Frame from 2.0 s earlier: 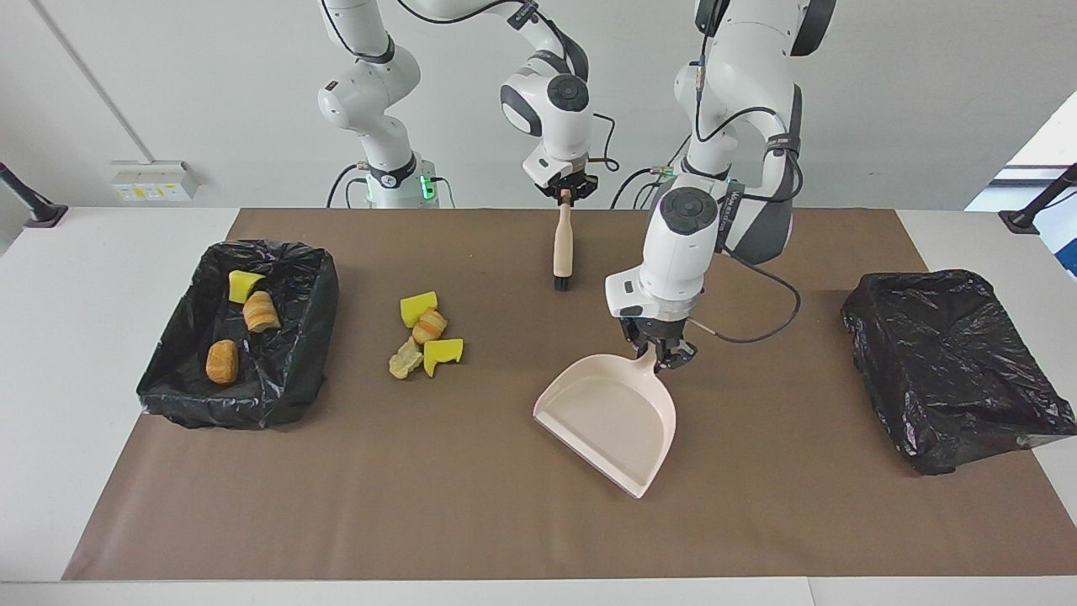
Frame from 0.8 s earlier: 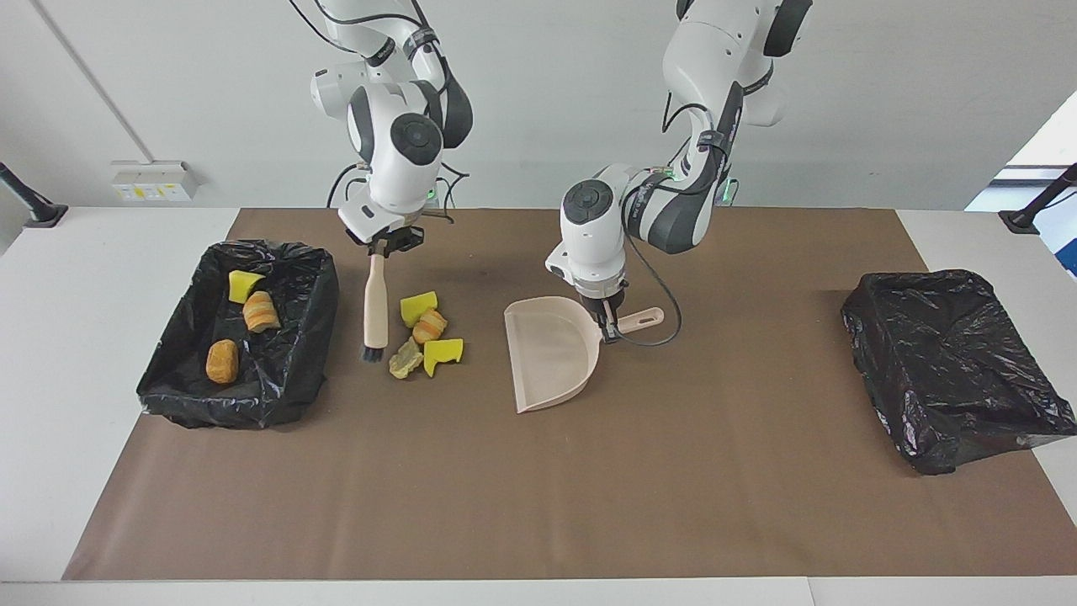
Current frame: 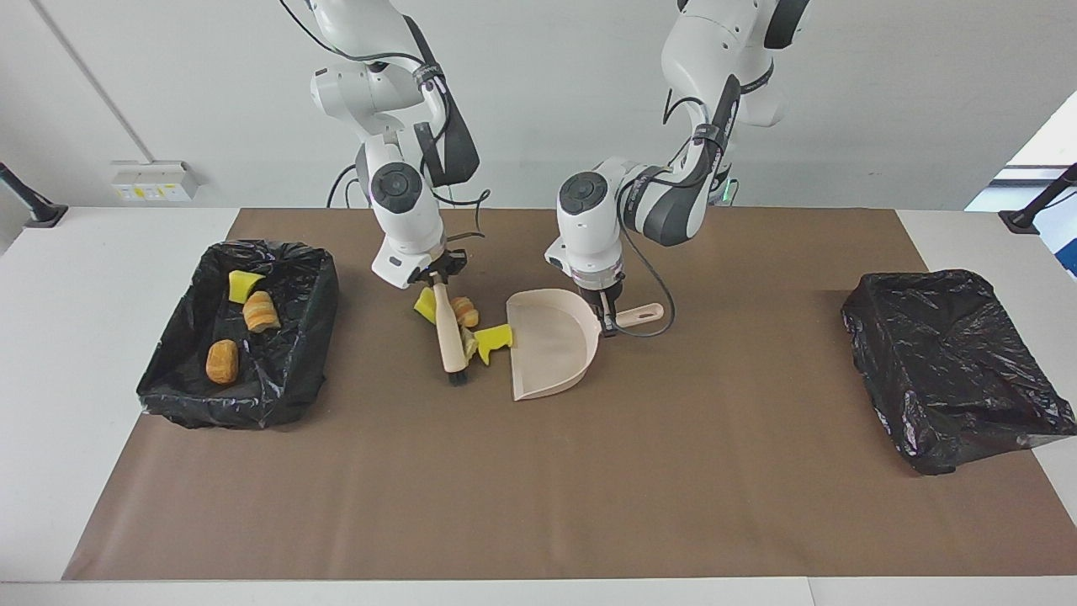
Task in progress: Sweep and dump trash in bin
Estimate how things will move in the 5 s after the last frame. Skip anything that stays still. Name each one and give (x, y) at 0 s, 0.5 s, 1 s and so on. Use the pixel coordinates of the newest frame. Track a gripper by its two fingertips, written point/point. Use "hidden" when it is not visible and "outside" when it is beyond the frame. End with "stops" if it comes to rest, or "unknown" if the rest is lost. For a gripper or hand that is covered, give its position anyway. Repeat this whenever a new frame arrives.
pink dustpan: (560, 340) (566, 338) (568, 337) (573, 332) (584, 327) (588, 318) (590, 317) (590, 324) (614, 336) (730, 330) (875, 318)
hand brush with beige handle: (448, 328) (512, 303) (455, 289) (382, 277) (407, 272) (471, 266) (513, 256) (536, 245) (502, 240) (514, 233) (544, 231)
yellow sponge piece: (429, 305) (429, 311) (429, 311) (429, 311) (439, 310) (495, 304) (542, 301) (570, 300) (587, 310) (699, 300) (843, 285)
notched yellow sponge piece: (491, 342) (571, 317) (578, 324) (584, 320) (594, 312) (597, 303) (600, 309) (603, 324) (629, 338) (745, 332) (891, 322)
small golden croissant: (463, 313) (485, 300) (485, 300) (485, 300) (485, 300) (508, 290) (545, 291) (585, 302) (617, 316) (729, 310) (870, 299)
pale bread piece: (466, 343) (541, 319) (545, 314) (551, 311) (561, 306) (564, 298) (564, 294) (562, 293) (585, 301) (690, 289) (822, 275)
robot's left gripper: (606, 322)/(609, 335) (613, 321)/(616, 333) (615, 321)/(618, 334) (622, 315)/(626, 328) (630, 302)/(635, 314) (633, 294)/(637, 306) (635, 292)/(640, 303) (636, 302)/(641, 314) (660, 320)/(664, 332) (753, 316)/(762, 329) (940, 296)/(954, 309)
robot's right gripper: (429, 284)/(441, 282) (497, 260)/(508, 256) (436, 237)/(448, 234) (375, 228)/(388, 228) (395, 228)/(407, 228) (458, 223)/(469, 221) (521, 212)/(531, 209) (541, 196)/(551, 193) (489, 194)/(501, 192) (504, 176)/(516, 176) (543, 192)/(555, 192)

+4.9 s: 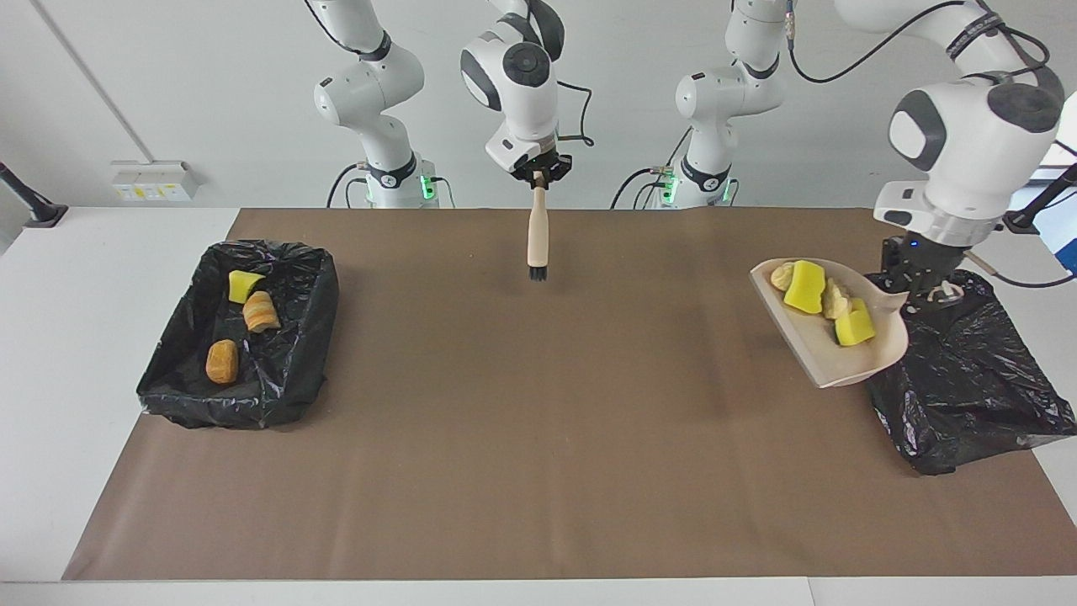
pink dustpan: (838, 320) (974, 313) (1031, 311) (1053, 308) (1057, 299) (1059, 298) (1063, 291) (1012, 305) (870, 328) (710, 350) (631, 379)
hand brush with beige handle: (538, 227) (559, 241) stops
yellow sponge piece: (806, 286) (942, 281) (1003, 280) (964, 295) (911, 335) stops
notched yellow sponge piece: (853, 323) (993, 318) (1059, 315) (1060, 315) (969, 335) stops
small golden croissant: (833, 300) (971, 295) (1039, 287) (1026, 295) (951, 312) (917, 313) stops
pale bread piece: (786, 276) (919, 272) (987, 269) (1003, 273) (1007, 261) (1004, 261) (892, 291) stops
robot's left gripper: (893, 300)/(905, 314) (1040, 294)/(1056, 308) outside outside outside outside outside outside (935, 287)/(947, 301) (757, 297)/(770, 307) (653, 319)/(670, 325)
robot's right gripper: (534, 186)/(546, 186) (556, 203)/(567, 204) (556, 205)/(567, 205) (554, 210)/(564, 210) (550, 215)/(569, 214) (543, 219)/(583, 218) (531, 212)/(573, 212) (468, 198)/(515, 200) (341, 195)/(394, 199) (246, 207)/(305, 207) (243, 210)/(302, 211)

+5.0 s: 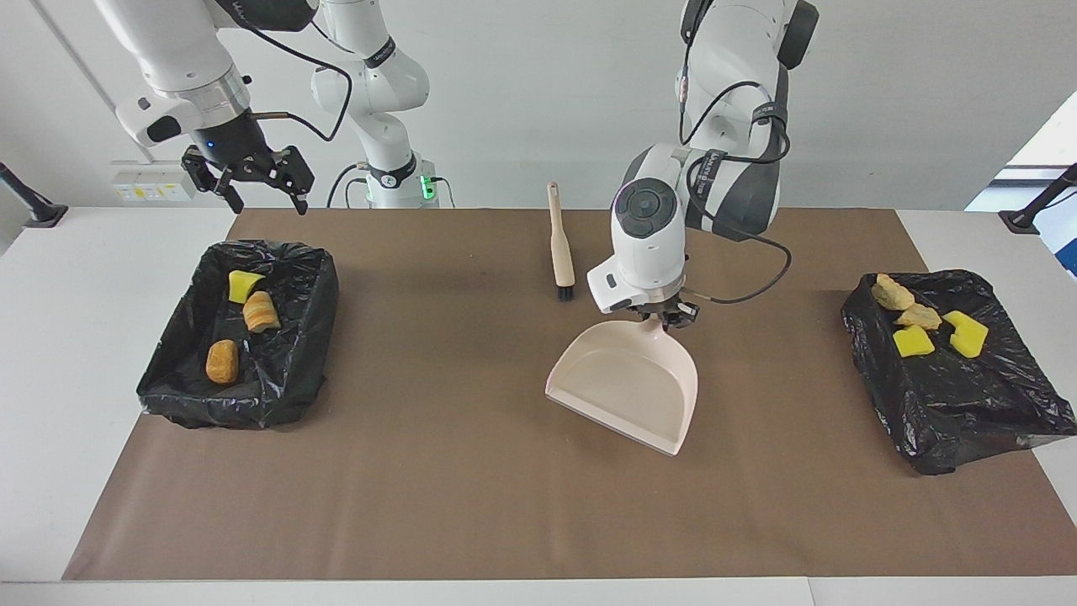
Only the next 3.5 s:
pink dustpan: (628, 380) (589, 408) (577, 409) stops
robot's left gripper: (650, 320)/(667, 326) (588, 352)/(604, 353) (565, 358)/(581, 358) (556, 357)/(593, 357) (637, 308)/(691, 315) (748, 240)/(806, 250) (808, 194)/(871, 202) (821, 195)/(884, 202)

